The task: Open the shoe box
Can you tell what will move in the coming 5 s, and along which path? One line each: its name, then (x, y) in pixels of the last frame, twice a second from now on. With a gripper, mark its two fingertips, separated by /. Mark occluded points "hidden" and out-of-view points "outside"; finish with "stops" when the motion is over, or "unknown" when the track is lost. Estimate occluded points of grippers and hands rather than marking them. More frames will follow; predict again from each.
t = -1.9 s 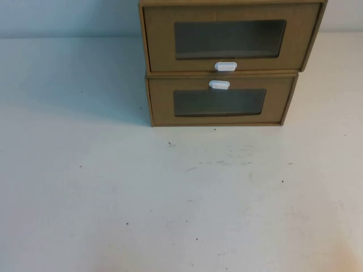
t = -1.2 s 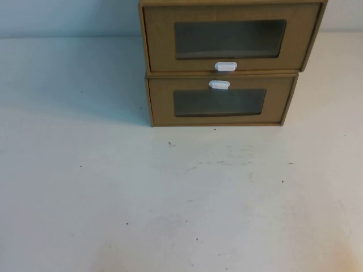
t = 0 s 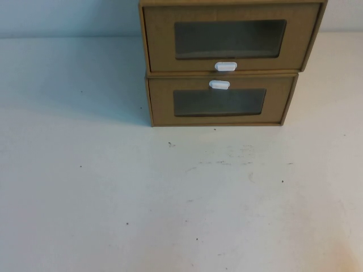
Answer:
right gripper: outside outside outside outside outside outside outside outside outside (311, 110)/(311, 121) (262, 107)/(259, 130)

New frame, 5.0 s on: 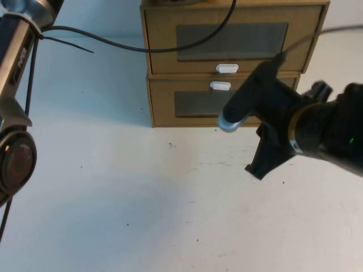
brown cardboard shoe box drawer: (230, 39) (230, 40) (227, 48) (227, 47) (228, 46) (228, 45) (229, 45) stops
right gripper: (262, 107)/(259, 130) (244, 81)/(236, 104) (240, 89)/(237, 99) (233, 80)/(229, 90) (225, 71)/(222, 82) (222, 69)/(219, 78) (221, 70)/(219, 79) (227, 77)/(225, 84) (242, 86)/(239, 94) (254, 71)/(249, 79) (243, 75)/(240, 83)

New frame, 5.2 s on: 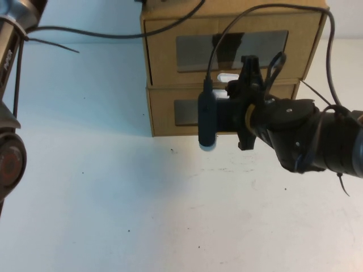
brown cardboard shoe box drawer: (231, 47) (231, 47) (231, 46) (231, 45) (231, 45) (230, 45) (229, 44) (229, 44) (234, 46) (237, 54) (237, 73)
right gripper: (233, 83)/(231, 90) (231, 72)/(230, 82) (231, 70)/(229, 81) (231, 69)/(229, 79) (232, 67)/(229, 78) (232, 67)/(230, 78) (229, 68)/(227, 78) (229, 69)/(227, 78) (234, 75)/(233, 82) (237, 91)/(236, 98) (235, 120)/(234, 128)

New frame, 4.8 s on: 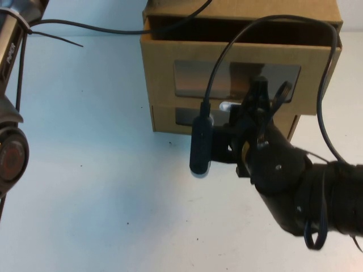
brown cardboard shoe box drawer: (237, 65) (237, 86) (238, 103) (241, 112) (237, 114) stops
left gripper: outside outside outside outside outside outside outside outside outside (8, 198)/(20, 206) (12, 216)/(23, 222)
right gripper: (235, 105)/(234, 113) (235, 143)/(234, 150) (236, 178)/(234, 186) (240, 198)/(238, 206) (244, 188)/(239, 210) (258, 180)/(232, 212) outside outside outside outside outside

